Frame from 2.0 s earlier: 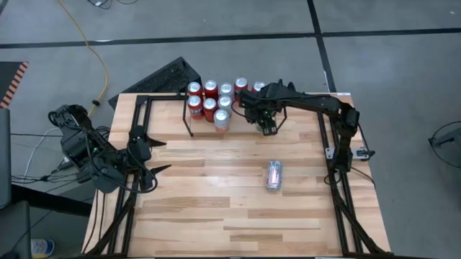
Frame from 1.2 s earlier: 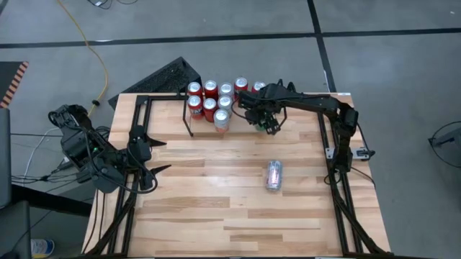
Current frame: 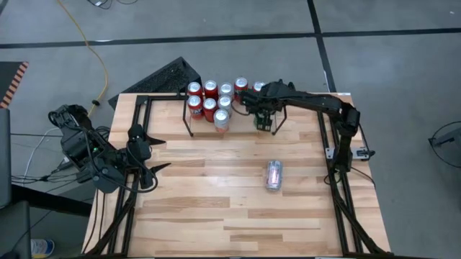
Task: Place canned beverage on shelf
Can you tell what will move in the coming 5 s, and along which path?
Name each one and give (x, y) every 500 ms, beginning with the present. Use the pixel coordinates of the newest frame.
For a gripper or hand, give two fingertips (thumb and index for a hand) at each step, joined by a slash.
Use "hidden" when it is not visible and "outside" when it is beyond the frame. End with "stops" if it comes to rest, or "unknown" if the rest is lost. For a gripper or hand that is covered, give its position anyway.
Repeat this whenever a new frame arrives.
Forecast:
green soda can: (260, 121) (256, 124) (252, 127) (252, 127) (252, 127) (254, 127) (258, 125) (262, 118) (268, 119) (267, 121) (265, 123)
robot's left gripper: (167, 143)/(171, 163) (167, 143)/(171, 163) (167, 142)/(172, 162) (167, 142)/(171, 162) (167, 142)/(171, 162) (167, 143)/(171, 163) (167, 143)/(171, 163) (167, 143)/(171, 163) (175, 150)/(179, 170) (173, 145)/(179, 165) (173, 145)/(179, 165)
robot's right gripper: (264, 121)/(267, 106) (264, 121)/(266, 106) (249, 126)/(254, 111) (247, 122)/(261, 117) (247, 118)/(262, 117) (244, 125)/(258, 128) (250, 129)/(261, 129) (252, 119)/(265, 119) (263, 120)/(274, 121) (259, 121)/(271, 122) (252, 127)/(269, 126)

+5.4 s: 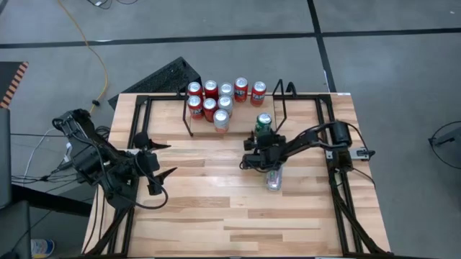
robot's right gripper: (253, 131)/(269, 129) (257, 128)/(274, 125) (258, 130)/(274, 120) (259, 117)/(273, 110) (252, 122)/(267, 113) (254, 120)/(270, 110) (254, 120)/(270, 111) (256, 123)/(270, 115) (260, 123)/(268, 115) (257, 121)/(259, 110) (257, 125)/(255, 114)

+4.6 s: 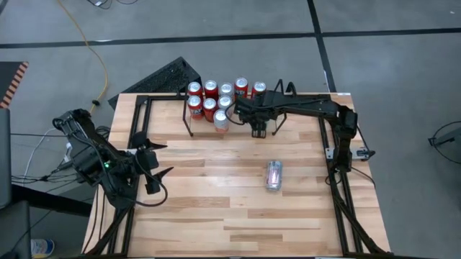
human hand: outside outside outside outside outside outside outside outside (295, 254)/(301, 246) (299, 252)/(306, 243) (304, 251)/(311, 242)
robot's left gripper: (169, 147)/(174, 167) (169, 147)/(174, 167) (169, 144)/(175, 163) (168, 141)/(176, 160) (168, 139)/(176, 158) (168, 141)/(176, 160) (168, 141)/(175, 160) (168, 139)/(176, 159) stops
robot's right gripper: (258, 123)/(259, 112) (256, 125)/(255, 114) (257, 126)/(255, 115) (264, 124)/(261, 114) (264, 126)/(259, 115) (266, 124)/(257, 117) (267, 120)/(258, 116) (265, 128)/(255, 122) (268, 125)/(259, 119) (268, 124)/(258, 117) (269, 122)/(258, 111)

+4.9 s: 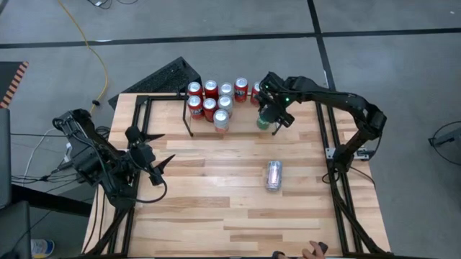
robot's right gripper: (268, 122)/(259, 112) (268, 123)/(257, 112) (257, 139)/(248, 125) (263, 166)/(274, 154) (215, 136)/(226, 122) (215, 129)/(228, 120) (217, 125)/(230, 116) (218, 127)/(231, 118) (213, 121)/(226, 113) stops

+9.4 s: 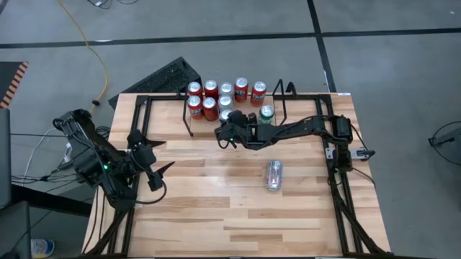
robot's left gripper: (168, 143)/(175, 162) (168, 144)/(175, 163) (168, 144)/(175, 164) (168, 142)/(176, 161) (170, 138)/(181, 153) (179, 151)/(186, 169) (176, 150)/(183, 168) stops
robot's right gripper: (223, 120)/(233, 116) (220, 124)/(231, 118) (220, 128)/(232, 120) (233, 127)/(245, 119) (241, 134)/(253, 122) (219, 140)/(224, 125) (209, 122)/(215, 108) (224, 123)/(230, 110) (221, 127)/(230, 115) (217, 119)/(229, 111) (220, 123)/(230, 114)

